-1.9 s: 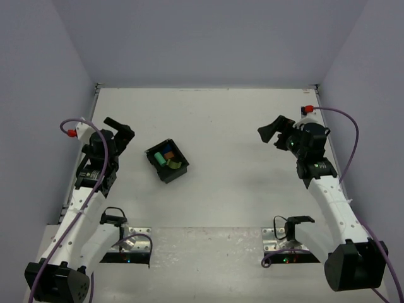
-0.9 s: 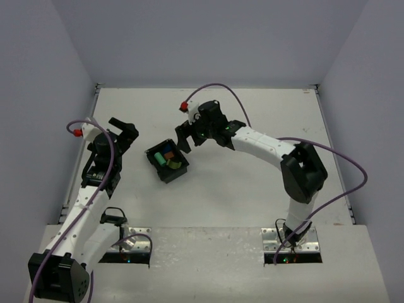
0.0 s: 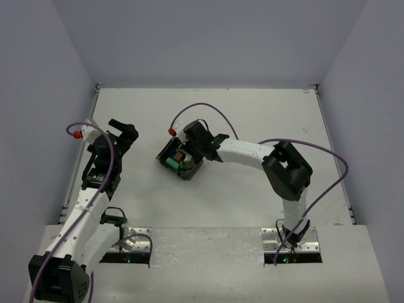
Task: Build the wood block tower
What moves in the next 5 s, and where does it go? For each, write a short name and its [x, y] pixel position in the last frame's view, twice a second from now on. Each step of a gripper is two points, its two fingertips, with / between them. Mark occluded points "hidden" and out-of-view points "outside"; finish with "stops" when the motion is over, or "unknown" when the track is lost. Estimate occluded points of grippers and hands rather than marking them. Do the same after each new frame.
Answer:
black plastic bin: [181, 158] [219, 141] [231, 132] [228, 134] [228, 135] [232, 125] [239, 118] [246, 120] [252, 119] [256, 120] [244, 105]
mint green cylinder block: [172, 163] hidden hidden [187, 141] hidden [131, 111] [122, 106] [112, 100] [120, 104] [148, 114] [193, 104]
olive green arch block: [187, 163] hidden hidden hidden [199, 136] stops
brown cube block: [179, 156] hidden hidden hidden hidden [210, 153] stops
blue triangular block: [172, 153] hidden hidden [202, 134] [190, 133] [184, 133] stops
robot's left gripper: [116, 140]/[131, 126] [116, 141]/[131, 127] [116, 142]/[131, 127] [131, 143]/[146, 130] [154, 132]/[167, 122] [130, 91]/[146, 78] [101, 91]/[113, 78] [111, 84]/[119, 70] [113, 92]/[119, 76] [140, 82]/[154, 71] [146, 81]/[163, 75]
robot's right gripper: [192, 151]/[193, 150] [225, 133]/[225, 132] [235, 125]/[235, 124] [227, 127]/[227, 126] [227, 130]/[226, 128] [235, 123]/[235, 120] [250, 113]/[253, 111] [255, 118]/[258, 116] [265, 119]/[269, 118] [264, 119]/[270, 118] [250, 95]/[256, 95]

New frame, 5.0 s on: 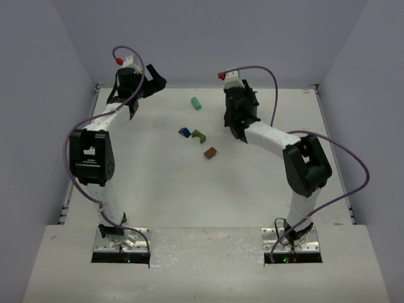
black plastic bin: [243, 104] [237, 102] [237, 102] [237, 102] [239, 108] [277, 144] [279, 146] stops
mint green cylinder block: [196, 103] hidden hidden hidden [232, 89] [232, 89] [232, 89] [232, 89] hidden hidden hidden
robot's left gripper: [148, 85]/[165, 80] [152, 88]/[169, 83] [152, 90]/[169, 85] [143, 96]/[157, 88] [128, 115]/[141, 103] [101, 122]/[116, 107] [99, 120]/[114, 104] [96, 113]/[111, 97] [96, 114]/[111, 97] [87, 112]/[102, 94] [83, 112]/[97, 94]
robot's right gripper: [246, 90]/[252, 89] [222, 94]/[227, 92] [223, 91]/[234, 87] [209, 108]/[226, 100] [223, 120]/[227, 118] [253, 138]/[270, 139] [235, 104]/[256, 107] [221, 75]/[239, 77] [225, 80]/[240, 83] [227, 82]/[239, 85] [233, 88]/[237, 89]

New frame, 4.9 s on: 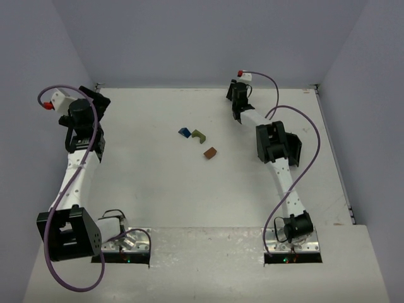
mint green cylinder block: hidden hidden [229, 140] [230, 155] [230, 161] stops
robot's left gripper: [84, 113]/[98, 94] [89, 112]/[104, 95] [135, 127]/[152, 117] [145, 135]/[162, 126] [147, 137]/[164, 128] [144, 137]/[162, 129] [129, 131]/[147, 121] [137, 136]/[155, 127] [139, 136]/[157, 128] [147, 138]/[165, 130] [173, 137]/[187, 135]
robot's right gripper: [232, 87]/[238, 89] [231, 98]/[235, 98] [227, 142]/[232, 141] [228, 159]/[233, 158] [227, 162]/[235, 160] [221, 157]/[239, 152] [223, 153]/[243, 147] [199, 141]/[214, 130] [198, 147]/[206, 138] [198, 142]/[201, 139] [198, 146]/[201, 142]

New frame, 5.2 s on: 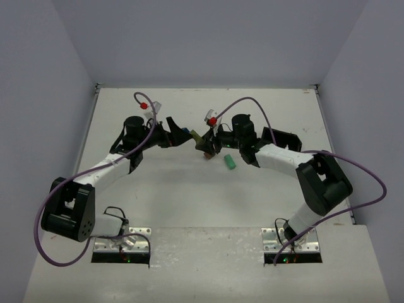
olive green arch block: [197, 138] [198, 142] [199, 141] [201, 151] [199, 157] [208, 159] [208, 165] [202, 172] hidden [202, 174] [202, 174]
robot's left gripper: [180, 136]/[192, 137] [190, 138]/[196, 139] [194, 140]/[197, 140] [199, 146]/[200, 149] [201, 156]/[201, 161] [196, 142]/[201, 161] [165, 123]/[184, 125] [156, 125]/[176, 124] [155, 127]/[174, 125] stops
robot's right gripper: [196, 146]/[199, 141] [197, 151]/[199, 146] [198, 150]/[201, 145] [201, 171]/[206, 155] [198, 166]/[200, 158] [204, 160]/[206, 156] [207, 175]/[211, 172] [201, 176]/[205, 172] [199, 179]/[208, 170] [190, 175]/[204, 159] [201, 165]/[218, 152]

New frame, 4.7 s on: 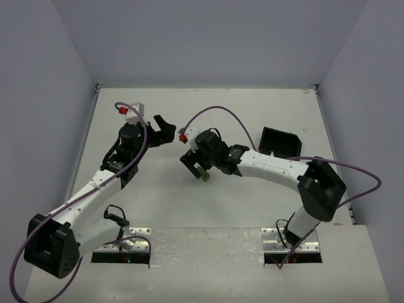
brown cube block: hidden [210, 153] [210, 153] [210, 153] hidden [210, 153] hidden [204, 155] [204, 150] [205, 146] hidden
robot's left gripper: [154, 128]/[174, 126] [156, 131]/[176, 129] [158, 133]/[177, 131] [160, 133]/[179, 131] [161, 132]/[180, 131] [162, 133]/[181, 131] [165, 134]/[184, 133] [185, 136]/[198, 142] [201, 147]/[208, 156] [205, 150]/[207, 152] [202, 136]/[206, 138]
robot's right gripper: [191, 168]/[206, 153] [211, 164]/[228, 153] [216, 164]/[233, 154] [214, 165]/[231, 155] [204, 160]/[219, 148] [202, 159]/[215, 147] [206, 155]/[213, 149] [203, 161]/[207, 152] [200, 158]/[202, 146] [201, 155]/[204, 144] [212, 160]/[226, 143]

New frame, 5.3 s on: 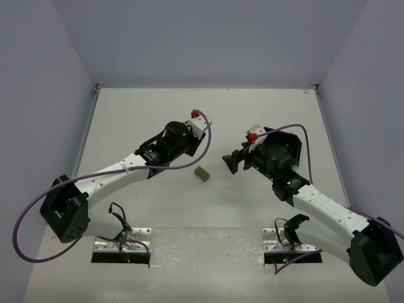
brown cube block: hidden hidden [210, 151] hidden hidden [215, 144] [219, 154] [205, 167] [204, 169] stops
robot's left gripper: [197, 136]/[201, 139] [205, 141]/[206, 146] [209, 147]/[209, 152] [209, 147]/[209, 152] [209, 146]/[209, 152] [207, 132]/[212, 157] [167, 117]/[192, 121] [142, 131]/[163, 123] [139, 133]/[159, 124] stops
robot's right gripper: [222, 156]/[240, 145] [213, 143]/[223, 138] [209, 146]/[216, 142] [207, 149]/[212, 145] [206, 149]/[209, 147] [215, 139]/[218, 137] [218, 162]/[221, 159] [200, 171]/[203, 166] [202, 171]/[206, 166] [204, 175]/[207, 171] [203, 175]/[206, 171]

